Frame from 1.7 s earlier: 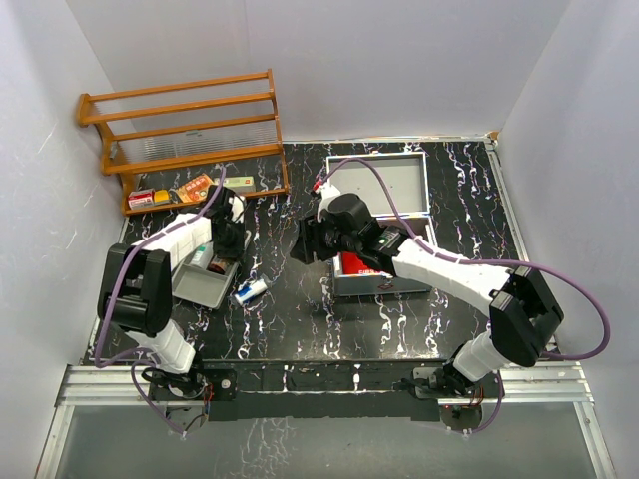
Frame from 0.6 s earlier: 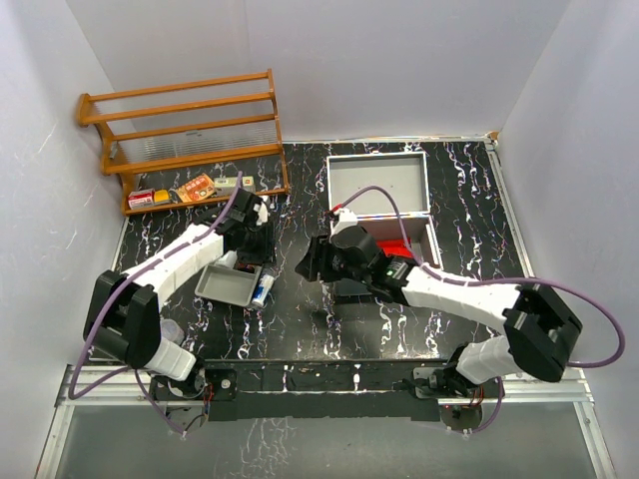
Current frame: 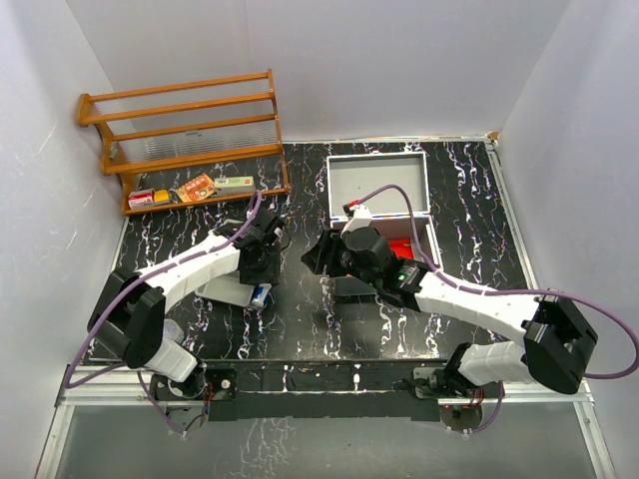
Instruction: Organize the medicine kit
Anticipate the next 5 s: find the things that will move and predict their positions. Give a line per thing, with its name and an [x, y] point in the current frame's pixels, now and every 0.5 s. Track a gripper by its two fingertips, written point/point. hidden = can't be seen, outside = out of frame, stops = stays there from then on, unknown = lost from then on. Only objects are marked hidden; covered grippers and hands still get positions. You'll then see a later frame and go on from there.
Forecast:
white and blue bandage roll: [263, 289] [261, 289] [259, 285] [228, 275] [224, 280] [227, 285] [228, 287] [229, 287] [229, 287] [231, 286] [235, 283]
robot's left gripper: [258, 284]/[273, 283] [260, 291]/[267, 292] [257, 275]/[264, 275] [226, 268]/[231, 264] [219, 280]/[222, 274] [222, 293]/[229, 279] [215, 275]/[228, 262] [233, 259]/[239, 257] [231, 259]/[237, 258] [234, 263]/[237, 263] [236, 263]/[238, 263]
robot's right gripper: [303, 256]/[318, 256] [304, 256]/[319, 255] [307, 252]/[322, 252] [308, 252]/[323, 252] [308, 252]/[323, 252] [308, 252]/[323, 252] [310, 251]/[325, 251] [316, 250]/[332, 250] [318, 247]/[334, 247] [322, 245]/[339, 245] [350, 218]/[372, 220]

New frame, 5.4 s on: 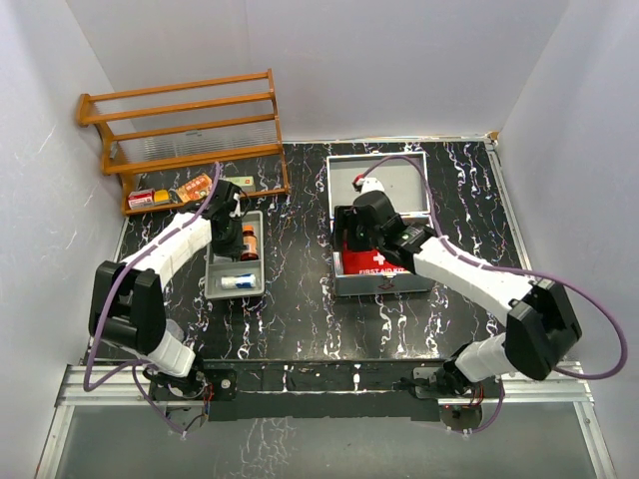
gray divided tray: [235, 254] [230, 245] [222, 234] [212, 224] [222, 220] [263, 226] [304, 233] [321, 239] [323, 246] [325, 251] [326, 252]
white and blue bandage roll: [238, 281] [233, 272] [226, 265] [216, 259] [222, 257] [256, 259] [289, 262] [304, 265] [305, 270] [307, 275] [309, 276]
amber bottle with orange cap: [248, 242] [243, 232] [235, 222] [227, 211] [238, 208] [279, 216] [321, 225] [340, 232] [341, 239] [342, 245] [344, 247]
white bottle with teal label: hidden hidden [201, 222] hidden hidden hidden [312, 218] [312, 220] [314, 227] [316, 233] [318, 235]
silver metal medicine case: [381, 226] [380, 226] [356, 223] [325, 230] [309, 239] [306, 239] stops
red first aid pouch: [379, 257] [378, 257] [364, 255] [343, 259] [329, 266] [329, 266] [329, 266] [329, 266] [329, 266] hidden hidden
robot's left gripper: [235, 255]/[236, 255] [231, 247]/[232, 246] [224, 238]/[225, 238] [210, 224]/[211, 224] [215, 219]/[217, 219] [259, 213]/[260, 213] [313, 228]/[314, 228] [322, 237]/[323, 238] [325, 240]/[326, 240] [325, 249]/[326, 250] [328, 252]/[329, 253]
robot's right gripper: [331, 239]/[354, 238] [322, 248]/[338, 245] [319, 258]/[325, 255] [306, 274]/[310, 270] [290, 295]/[301, 280] [325, 236]/[347, 230] [386, 221]/[407, 229] [392, 227]/[413, 237] stops

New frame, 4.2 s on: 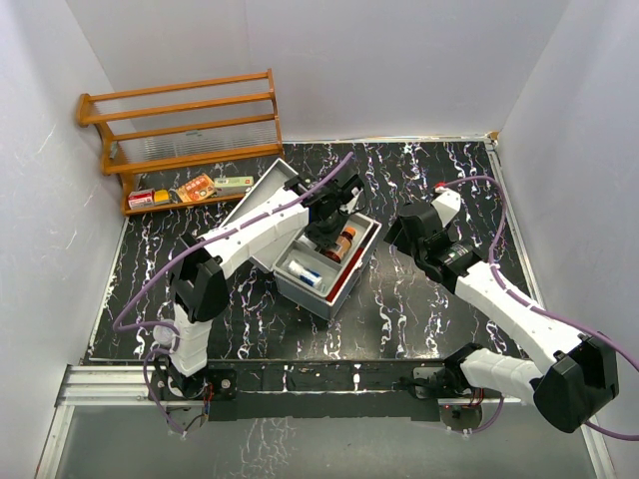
silver metal medicine case: [301, 239] [301, 239] [301, 239] [301, 239] [301, 239] [301, 239] [301, 239] [301, 239] [303, 238] [313, 240] [326, 250]
robot's left gripper: [324, 247]/[325, 248] [327, 248]/[328, 249] [328, 252]/[329, 253] [324, 250]/[331, 254] [314, 224]/[332, 232] [225, 170]/[264, 174] [215, 203]/[245, 198] [232, 214]/[255, 205] [239, 210]/[256, 201] [267, 205]/[279, 200] [295, 218]/[305, 213]

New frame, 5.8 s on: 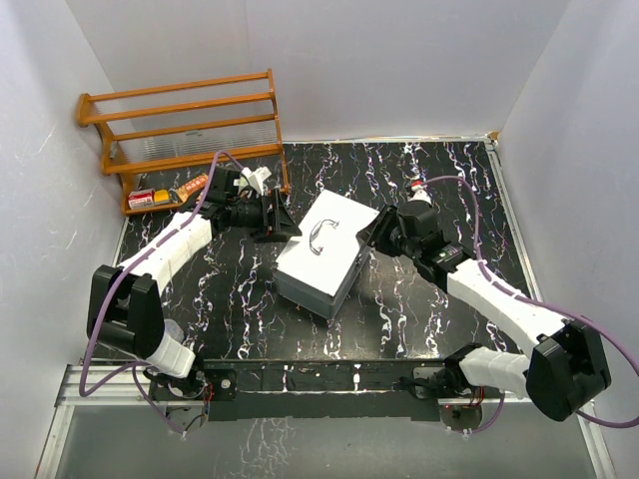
silver metal medicine case: [326, 254] [310, 250] stops
robot's left gripper: [287, 239]/[301, 233] [280, 238]/[291, 234] [278, 232]/[288, 230] [278, 231]/[288, 230] stops
robot's right gripper: [358, 234]/[367, 238] [345, 227]/[350, 229] [345, 229]/[362, 235] [365, 255]/[385, 255] [345, 272]/[363, 263] [341, 267]/[358, 258] [348, 255]/[360, 250] [345, 257]/[358, 251] [343, 259]/[355, 252] [349, 259]/[354, 256] [343, 265]/[354, 258]

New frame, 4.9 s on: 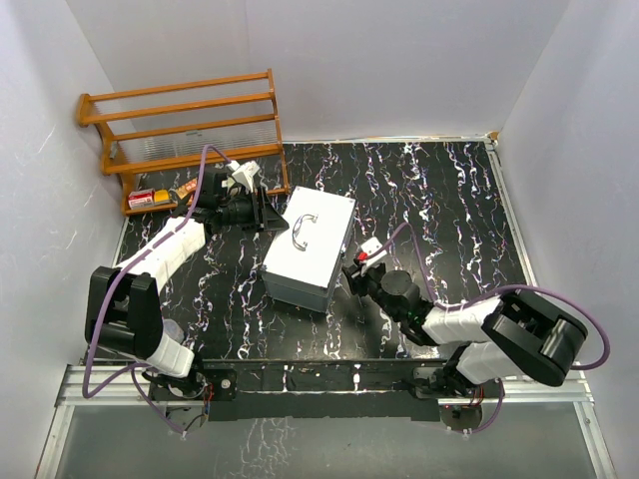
robot's left gripper: [281, 228]/[287, 226] [282, 227]/[288, 226] [282, 226]/[289, 225] [283, 226]/[289, 225] [283, 226]/[289, 225] [283, 227]/[289, 225] [283, 227]/[289, 225] [283, 228]/[290, 226] [284, 228]/[290, 226] [285, 228]/[290, 226] [294, 220]/[298, 218]
robot's right gripper: [343, 266]/[354, 258] [343, 260]/[354, 254] [353, 253]/[361, 250] [355, 251]/[360, 249] [351, 247]/[358, 244] [350, 239]/[357, 237] [351, 233]/[362, 231] [372, 236]/[379, 238] [349, 248]/[352, 249] stops

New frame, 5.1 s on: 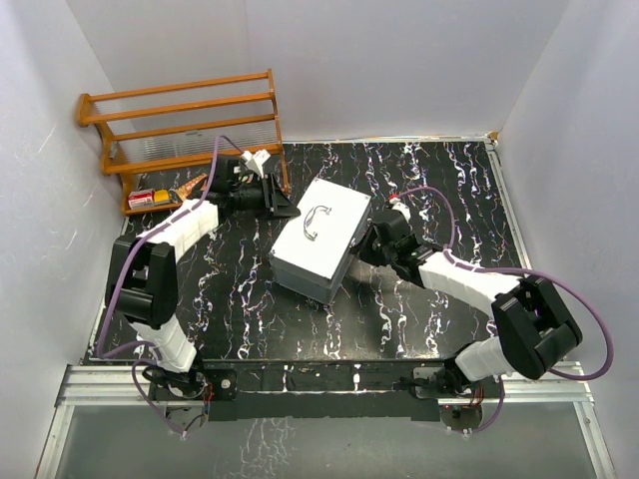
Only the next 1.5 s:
robot's left gripper: [296, 216]/[301, 214] [269, 213]/[295, 209] [204, 214]/[242, 211] [147, 216]/[192, 214]
robot's right gripper: [351, 250]/[353, 251] [362, 242]/[372, 246] [401, 225]/[434, 232] [445, 213]/[490, 224]

